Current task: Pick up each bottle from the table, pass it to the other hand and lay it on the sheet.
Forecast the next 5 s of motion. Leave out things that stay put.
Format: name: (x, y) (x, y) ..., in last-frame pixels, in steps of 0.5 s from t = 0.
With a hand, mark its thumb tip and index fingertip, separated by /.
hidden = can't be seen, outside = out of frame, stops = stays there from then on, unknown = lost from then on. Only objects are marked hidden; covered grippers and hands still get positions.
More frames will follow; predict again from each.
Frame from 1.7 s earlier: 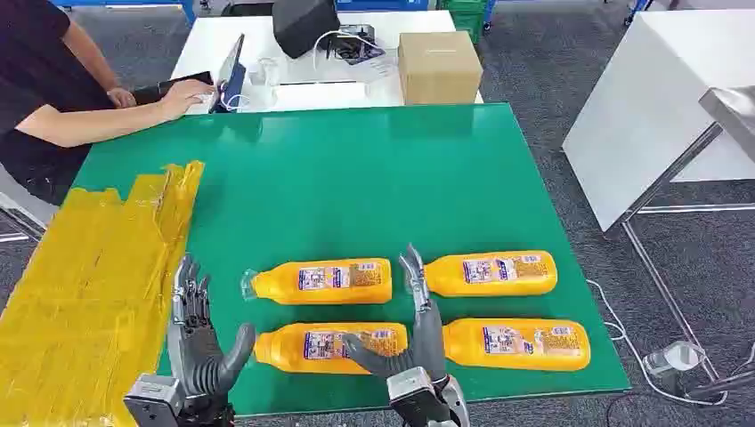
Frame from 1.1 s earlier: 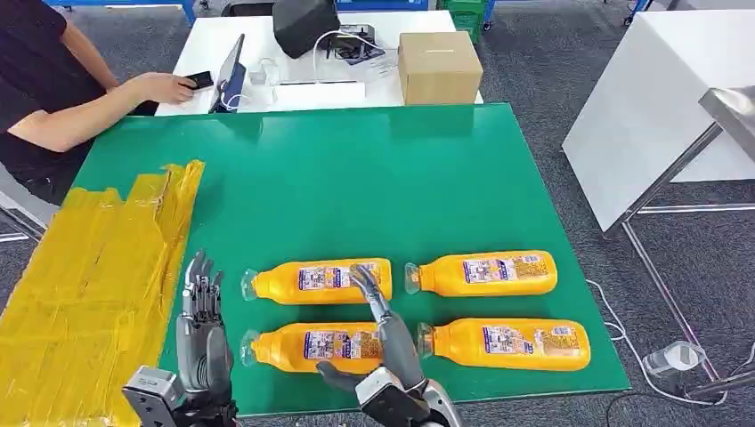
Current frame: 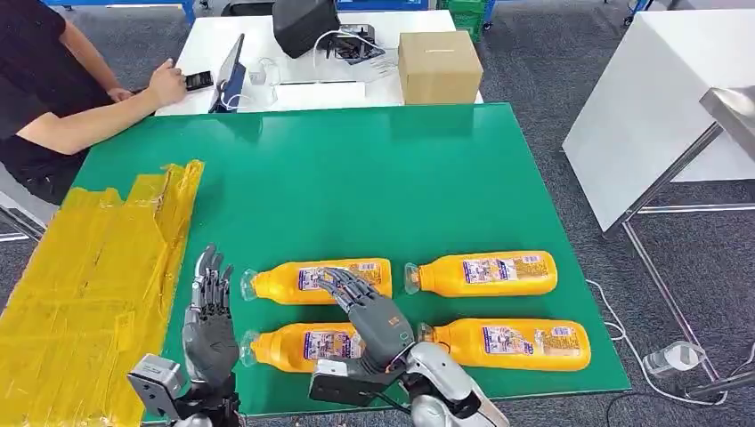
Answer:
orange detergent bottle: (327, 348) (327, 348) (327, 348) (318, 346) (295, 342) (274, 328) (251, 314) (233, 307) (239, 303) (230, 298) (220, 294)
left robot hand: (224, 327)/(202, 255) (208, 321)/(198, 255) (192, 315)/(194, 255) (174, 311)/(184, 254) (153, 311)/(165, 251) (95, 341)/(90, 286) (99, 344)/(74, 302) (144, 328)/(111, 292) (178, 341)/(149, 287) (171, 351)/(143, 290) (164, 356)/(135, 294)
right robot hand: (321, 364)/(316, 281) (339, 375)/(322, 299) (356, 386)/(328, 318) (358, 388)/(324, 326) (335, 375)/(307, 318) (311, 361)/(300, 307) (285, 366)/(285, 299) (265, 375)/(267, 294) (269, 376)/(273, 292) (261, 371)/(266, 286) (252, 366)/(255, 281)
human hand (person's right) on the left: (170, 61)/(184, 77) (169, 60)/(187, 74) (168, 59)/(189, 72) (169, 65)/(191, 78) (174, 84)/(190, 96) (176, 94)/(189, 105) (177, 87)/(190, 99) (178, 80)/(192, 93) stops
human hand (person's left) on the right: (131, 93)/(127, 103) (131, 94)/(127, 103) (132, 94)/(127, 103) (130, 99)/(126, 108) (126, 111)/(122, 120) (124, 117)/(119, 127) (125, 111)/(121, 122) (127, 105)/(123, 115) stops

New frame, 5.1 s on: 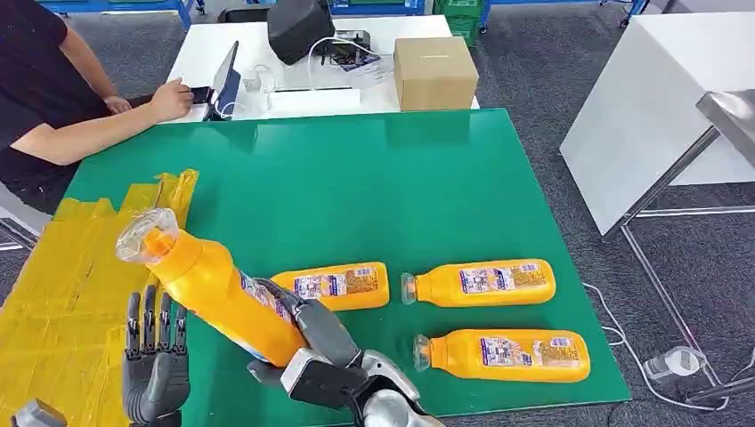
orange detergent bottle: (218, 294) (216, 295) (214, 296) (212, 296) (206, 297) (198, 294) (205, 298) (208, 299) (210, 300) (216, 298) (225, 297)
left robot hand: (163, 356)/(133, 295) (162, 356)/(132, 295) (162, 356)/(131, 296) (158, 355)/(126, 296) (155, 356)/(125, 297) (152, 356)/(120, 297) (157, 355)/(125, 296) (161, 356)/(129, 296) (166, 356)/(134, 295) (179, 355)/(146, 292) (193, 357)/(160, 290)
right robot hand: (250, 366)/(252, 281) (249, 367)/(251, 281) (247, 367)/(250, 282) (247, 368)/(249, 282) (242, 368)/(243, 282) (237, 366)/(237, 280) (241, 369)/(243, 283) (243, 370)/(245, 284) (244, 370)/(246, 284) (248, 369)/(250, 284) (255, 368)/(258, 283)

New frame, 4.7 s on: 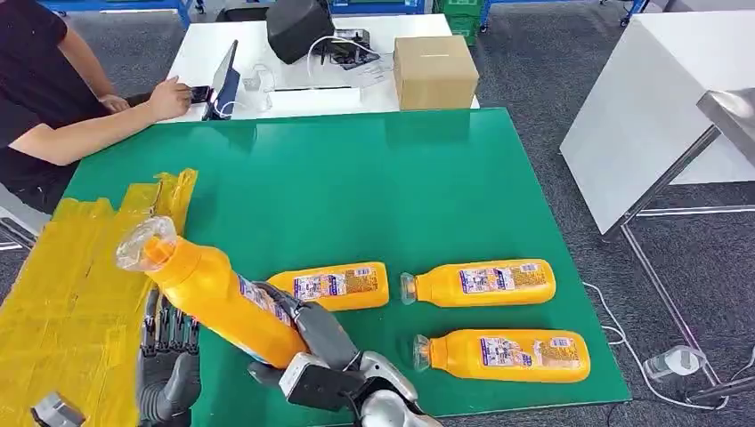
orange detergent bottle: (219, 297) (229, 297) (238, 296) (247, 285) (252, 282) (252, 281) (264, 301) (281, 318) (306, 313) (343, 299) (311, 297)
left robot hand: (185, 355)/(152, 290) (198, 358)/(164, 291) (211, 360)/(177, 291) (176, 367)/(170, 292) (139, 373)/(161, 293) (170, 368)/(159, 294) (223, 357)/(189, 292) (255, 347)/(218, 289) (252, 345)/(217, 282) (246, 344)/(214, 271) (251, 340)/(219, 268)
right robot hand: (250, 368)/(252, 283) (258, 369)/(261, 283) (266, 369)/(270, 282) (269, 359)/(280, 273) (270, 356)/(285, 270) (269, 355)/(285, 269) (283, 373)/(295, 286) (299, 387)/(309, 301) (321, 381)/(334, 295) (357, 362)/(370, 281) (342, 353)/(343, 277)

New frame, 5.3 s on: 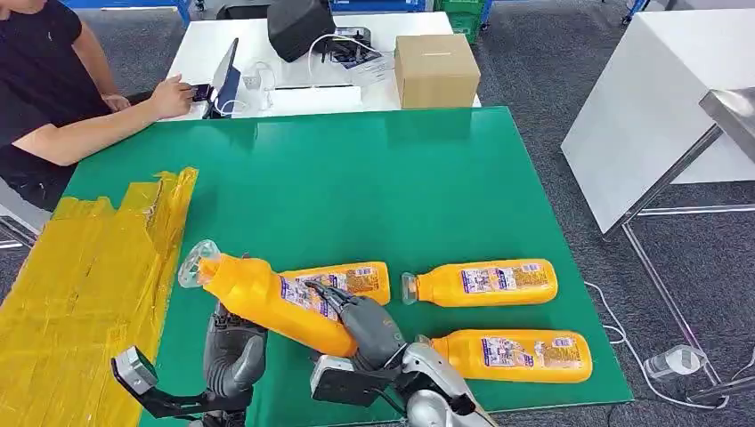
orange detergent bottle: (272, 303) (233, 314) (215, 321) (215, 320) (202, 305) (156, 259) (138, 252) (138, 259) (145, 264) (152, 269) (149, 270)
left robot hand: (257, 340)/(224, 269) (269, 346)/(235, 271) (274, 348)/(244, 282) (276, 346)/(246, 288) (260, 331)/(228, 275) (188, 285)/(148, 238) (157, 270)/(120, 235) (151, 274)/(124, 238) (152, 282)/(130, 235) (153, 291)/(136, 232) (168, 283)/(178, 225)
right robot hand: (316, 356)/(307, 283) (289, 365)/(270, 289) (276, 369)/(253, 293) (275, 369)/(252, 292) (287, 348)/(273, 268) (318, 280)/(319, 208) (317, 261)/(317, 201) (320, 275)/(312, 216) (331, 296)/(313, 238) (343, 318)/(315, 260) (331, 335)/(312, 274)
human hand (person's right) on the left: (179, 75)/(193, 87) (174, 73)/(188, 86) (174, 72)/(189, 84) (175, 72)/(190, 84) (176, 74)/(190, 85) (178, 74)/(191, 86) (177, 74)/(192, 85) (176, 73)/(190, 85) (176, 73)/(188, 86) (175, 73)/(187, 86) (140, 109)/(150, 121)

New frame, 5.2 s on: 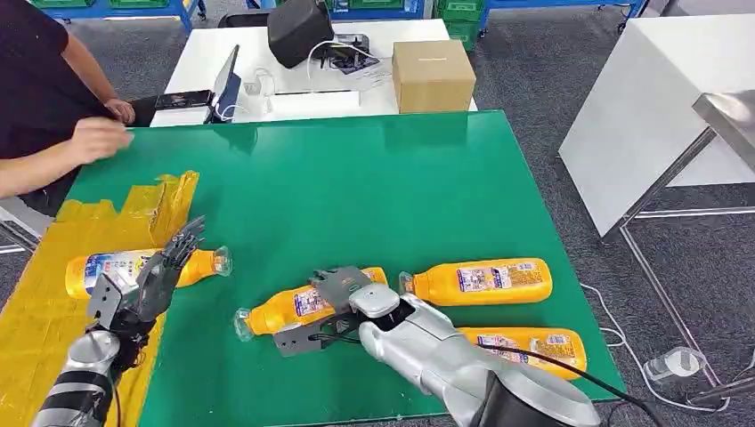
orange detergent bottle: (146, 270) (129, 268) (74, 219) (54, 120) (77, 79) (103, 86) (129, 93) (168, 122) (173, 108) (170, 87) (170, 87)
orange detergent bottle: (314, 303) (315, 296) (304, 272) (294, 266) (278, 280) (256, 294) (234, 309) (232, 314) (235, 317) (227, 315) (174, 299)
left robot hand: (175, 278)/(198, 222) (141, 258)/(183, 205) (97, 277)/(136, 209) (119, 310)/(122, 227) (161, 321)/(145, 243) (185, 322)/(167, 258) (208, 323)/(190, 273) (215, 324)/(197, 279) (212, 322)/(198, 278) (205, 317)/(190, 275) (184, 301)/(158, 261)
right robot hand: (324, 341)/(310, 280) (320, 331)/(314, 274) (316, 310)/(311, 249) (309, 307)/(306, 241) (295, 320)/(291, 254) (277, 334)/(271, 266) (258, 349)/(252, 278) (256, 354)/(247, 285) (273, 351)/(272, 276) (291, 347)/(298, 268) (302, 350)/(303, 275)
human hand (person's right) on the left: (123, 126)/(132, 138) (104, 203)/(87, 232) (46, 193)/(47, 234) (40, 128)/(71, 153) (70, 102)/(104, 118) (88, 101)/(117, 123) (106, 99)/(130, 128) (133, 107)/(145, 137) (154, 113)/(167, 137) (166, 113)/(182, 129) (152, 93)/(165, 104)

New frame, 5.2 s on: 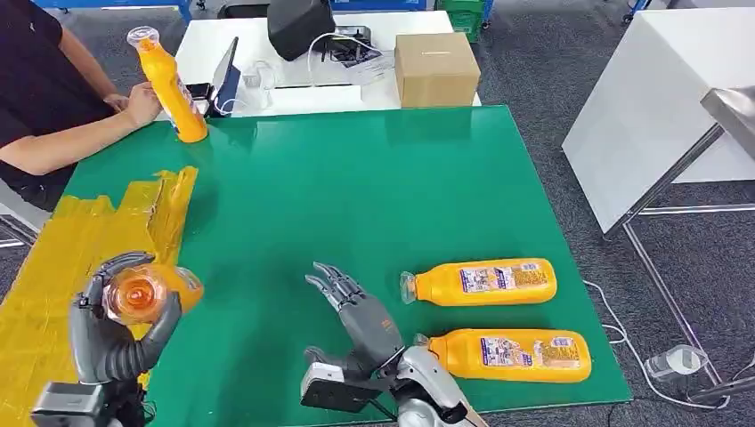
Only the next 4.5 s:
orange detergent bottle: (153, 293) (116, 308) (116, 313) (117, 319) (108, 328) (100, 333) (106, 330) (91, 321) (34, 269) (0, 238)
left robot hand: (176, 295)/(145, 256) (185, 306)/(164, 261) (185, 311)/(170, 267) (184, 317)/(177, 272) (146, 335)/(143, 280) (63, 356)/(58, 287) (25, 352)/(16, 280) (25, 351)/(15, 270) (18, 353)/(22, 256) (14, 354)/(26, 248)
right robot hand: (307, 352)/(306, 277) (310, 354)/(307, 277) (307, 351)/(301, 271) (303, 348)/(296, 265) (344, 369)/(332, 275) (453, 412)/(440, 319) (544, 425)/(535, 357) (577, 425)/(565, 356) (572, 422)/(561, 346) (569, 419)/(558, 340)
human hand (person's right) on the left: (146, 85)/(158, 94) (149, 87)/(162, 97) (151, 90)/(164, 100) (154, 94)/(167, 104) (156, 92)/(169, 102) (126, 125)/(136, 139) (68, 236)/(63, 257) (52, 306)/(32, 330) outside outside

